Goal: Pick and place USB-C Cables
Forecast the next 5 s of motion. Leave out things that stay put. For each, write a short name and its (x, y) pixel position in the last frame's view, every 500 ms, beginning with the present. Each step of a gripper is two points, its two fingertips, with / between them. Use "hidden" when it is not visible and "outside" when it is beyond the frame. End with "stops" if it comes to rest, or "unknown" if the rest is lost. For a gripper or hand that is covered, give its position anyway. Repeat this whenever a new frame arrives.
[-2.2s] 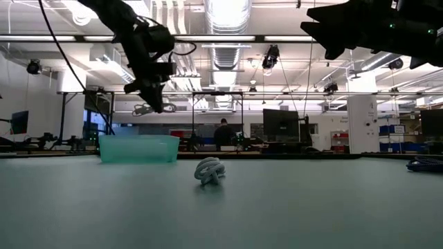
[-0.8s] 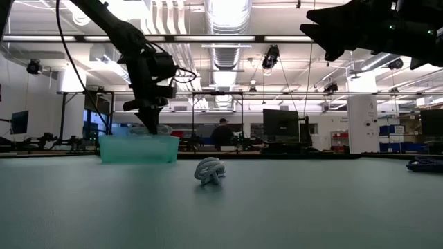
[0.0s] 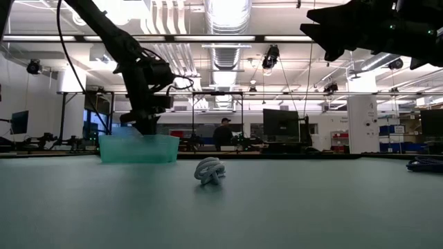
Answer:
thin white bundled cable: (147, 145) (147, 147) (147, 147) (147, 151) (147, 154) hidden hidden hidden hidden hidden hidden
robot's left gripper: (153, 142)/(153, 142) (153, 143)/(153, 143) (154, 143)/(153, 143) (154, 143)/(153, 143) (156, 138)/(153, 140) (170, 93)/(171, 94) (181, 58)/(182, 55) stops
robot's right gripper: (306, 14)/(300, 25) (306, 17)/(300, 28) (306, 17)/(300, 28) (306, 16)/(300, 28) (305, 16)/(299, 31) (299, 34)/(297, 51) (292, 49)/(292, 66) (305, 37)/(307, 59) (325, 77)/(334, 98) (355, 120)/(367, 130) (409, 137)/(426, 137)

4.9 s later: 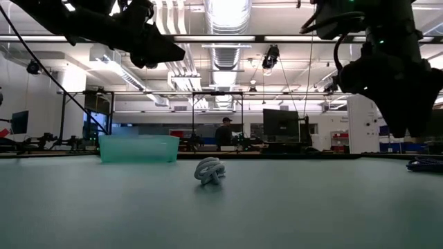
dark bundled cable: (426, 165) (426, 165) (426, 165) (424, 165) (404, 147) (347, 109) (254, 54) (225, 29) (223, 26) (221, 24) (221, 23)
robot's left gripper: (183, 57)/(184, 54) (183, 57)/(184, 54) (183, 57)/(184, 54) (183, 57)/(184, 54) (183, 57)/(184, 53) (191, 34)/(191, 28) (200, 13)/(198, 4) (204, 15)/(202, 5) (214, 23)/(214, 14) (216, 32)/(218, 24) (221, 22)/(222, 13)
robot's right gripper: (404, 138)/(420, 137) outside outside outside outside (329, 109)/(329, 109) (242, 46)/(242, 46) (216, 12)/(216, 12) (215, 7)/(215, 7) stops

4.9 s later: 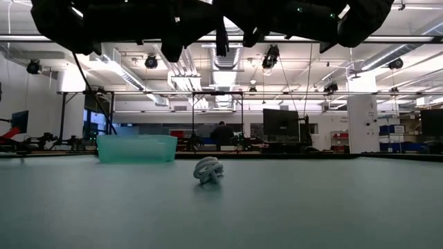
dark bundled cable: (221, 23) (221, 23) (216, 26) (211, 30) (199, 42) (177, 66) (154, 91) (139, 120) (140, 126) (143, 129) (142, 136)
robot's left gripper: (220, 23)/(222, 14) (221, 19)/(222, 17) (221, 21)/(221, 19) (220, 22)/(220, 20) (198, 35)/(198, 34) (174, 51)/(174, 50) (142, 84)/(142, 85) (133, 118)/(132, 118) (133, 125)/(133, 125) (138, 129)/(137, 129) (138, 134)/(137, 134)
robot's right gripper: (216, 4)/(216, 4) (215, 6)/(215, 6) (215, 8)/(215, 14) (224, 6)/(222, 17) (247, 8)/(245, 19) (259, 11)/(256, 22) (261, 19)/(257, 29) (263, 25)/(259, 35) (264, 26)/(260, 35) (264, 26)/(260, 35) (265, 29)/(261, 38)

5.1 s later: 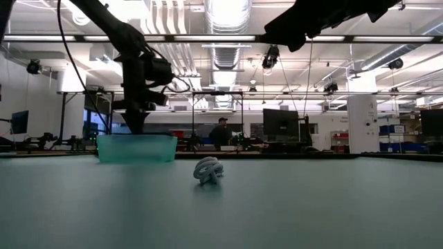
dark bundled cable: (142, 137) (141, 145) (140, 146) (138, 153) stops
light grey bundled cable: (208, 170) (208, 170) (208, 170) (208, 170) (208, 170) (208, 170) (208, 170) (208, 170) (208, 170) (207, 170) (197, 170)
robot's left gripper: (137, 137)/(136, 137) (136, 140)/(136, 140) (135, 139)/(134, 139) (136, 139)/(134, 140) (145, 124)/(144, 125) (176, 98)/(176, 98) (196, 82)/(194, 81) (188, 63)/(185, 61) (173, 27)/(170, 21) (171, 17)/(168, 11) (172, 18)/(168, 12)
robot's right gripper: (265, 29)/(261, 38) (265, 29)/(261, 38) (265, 29)/(261, 38) (265, 30)/(261, 40) (266, 32)/(262, 41) (263, 39)/(260, 51) (250, 75)/(252, 91) (242, 87)/(252, 107) (238, 111)/(251, 122) (236, 155)/(227, 146) (217, 180)/(206, 170)

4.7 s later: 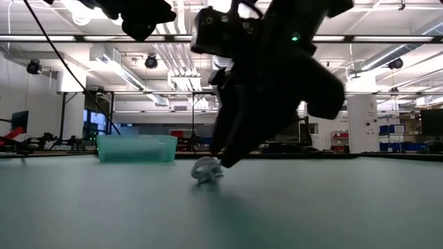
light grey bundled cable: (207, 170) (190, 170) (179, 170) (190, 140) (202, 110) (213, 80) (226, 18) (231, 4) stops
robot's left gripper: (172, 16)/(169, 10) (172, 18)/(168, 12) (173, 17)/(169, 11) (173, 16)/(169, 10) (173, 15)/(170, 9) (177, 7)/(173, 1) outside outside outside outside outside
robot's right gripper: (222, 164)/(213, 154) (206, 175)/(196, 165) (187, 173)/(178, 163) (174, 188)/(170, 184) (183, 168)/(183, 168) (190, 75)/(190, 75) outside outside outside outside outside

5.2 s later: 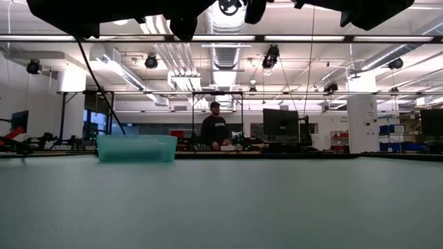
light grey bundled cable: (230, 3) (226, 10) (210, 23) (185, 55) (158, 83) (143, 107) (139, 126) (142, 139) (143, 146) (143, 148) (143, 149)
robot's left gripper: outside outside (220, 28)/(220, 26) (186, 71)/(186, 71) (153, 91)/(153, 91) (132, 112)/(132, 112) (132, 130)/(131, 130) (136, 136)/(135, 136) (135, 144)/(134, 145) stops

